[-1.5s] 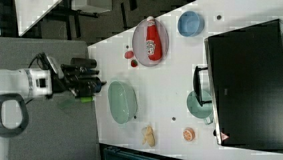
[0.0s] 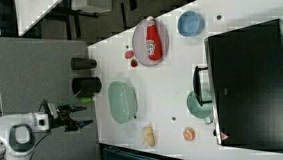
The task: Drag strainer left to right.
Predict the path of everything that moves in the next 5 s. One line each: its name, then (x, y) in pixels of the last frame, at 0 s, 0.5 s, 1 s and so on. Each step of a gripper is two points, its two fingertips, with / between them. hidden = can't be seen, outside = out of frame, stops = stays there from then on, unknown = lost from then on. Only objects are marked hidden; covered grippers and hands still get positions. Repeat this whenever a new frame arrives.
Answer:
green oval strainer: (122, 102) (122, 102) (122, 102) (123, 102) (124, 102) (126, 101) (136, 99) (147, 98) (157, 98) (164, 98) (168, 98)
black robot gripper: (87, 108)/(93, 121) (98, 101)/(104, 115) (118, 101)/(121, 116) (127, 99)/(128, 115) (128, 96)/(130, 113) (130, 92)/(132, 111) (140, 89)/(143, 109) (153, 88)/(155, 109) (164, 87)/(165, 109) (173, 86)/(175, 108) (172, 87)/(173, 106)

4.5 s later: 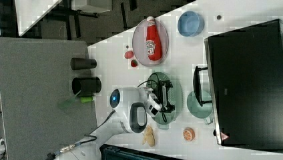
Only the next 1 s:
black robot gripper: (172, 86)/(175, 108) (173, 86)/(174, 106) (144, 88)/(150, 108)

